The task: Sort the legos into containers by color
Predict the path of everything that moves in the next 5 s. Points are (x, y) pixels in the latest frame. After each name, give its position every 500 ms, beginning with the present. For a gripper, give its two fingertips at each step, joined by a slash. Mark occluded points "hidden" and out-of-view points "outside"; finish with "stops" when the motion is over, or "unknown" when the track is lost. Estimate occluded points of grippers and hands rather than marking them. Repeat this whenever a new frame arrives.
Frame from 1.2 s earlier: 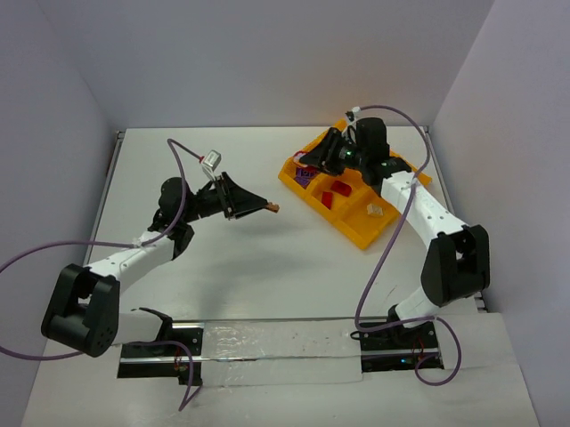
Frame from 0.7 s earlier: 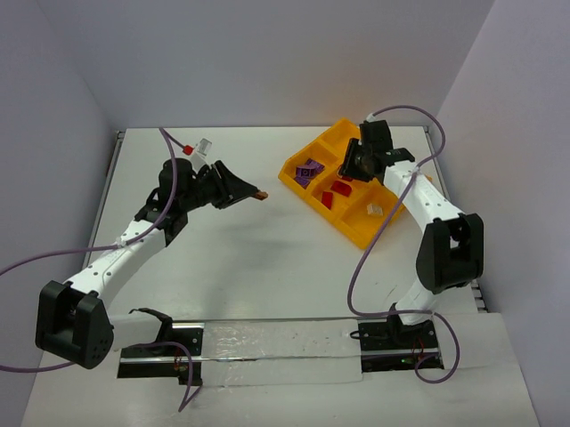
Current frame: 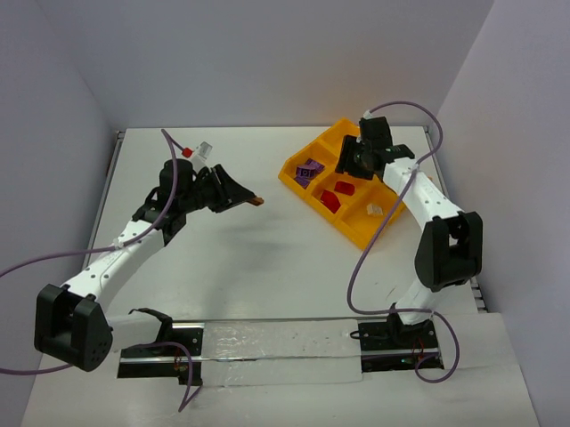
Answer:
brown lego piece: (256, 201) (256, 200) hidden hidden hidden (284, 185) (347, 176) hidden hidden hidden hidden
robot's left gripper: (247, 197)/(253, 194) (248, 197)/(255, 193) (248, 199)/(255, 195) (248, 199)/(254, 195) (247, 198)/(253, 195) (234, 191)/(254, 182) (216, 190)/(240, 178) (212, 190)/(237, 179) (210, 180)/(236, 171) (211, 178)/(238, 169) (197, 173)/(226, 166)
robot's right gripper: (336, 170)/(352, 174) (278, 198)/(290, 186) (258, 205)/(267, 189) (249, 205)/(255, 195) (250, 203)/(252, 200) (263, 205)/(265, 202) (350, 173)/(354, 173) (403, 181)/(406, 183) (402, 177)/(405, 179) stops

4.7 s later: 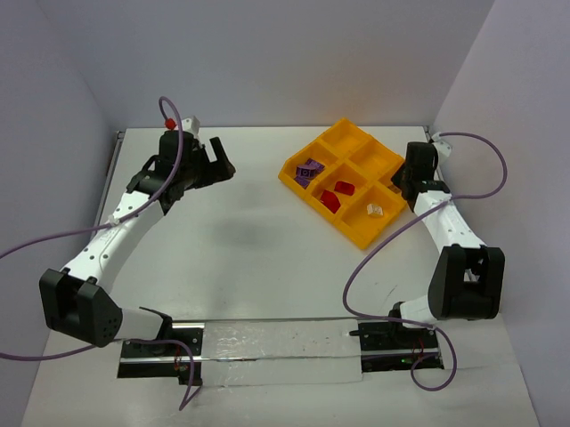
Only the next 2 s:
robot's left gripper: (206, 177)/(233, 169) (192, 172)/(221, 165) (194, 150)/(224, 142) (197, 142)/(226, 134) (195, 141)/(224, 133)
robot's right gripper: (401, 177)/(404, 179) (399, 176)/(402, 178) (407, 173)/(410, 175) (402, 174)/(412, 181) (398, 165)/(419, 181)

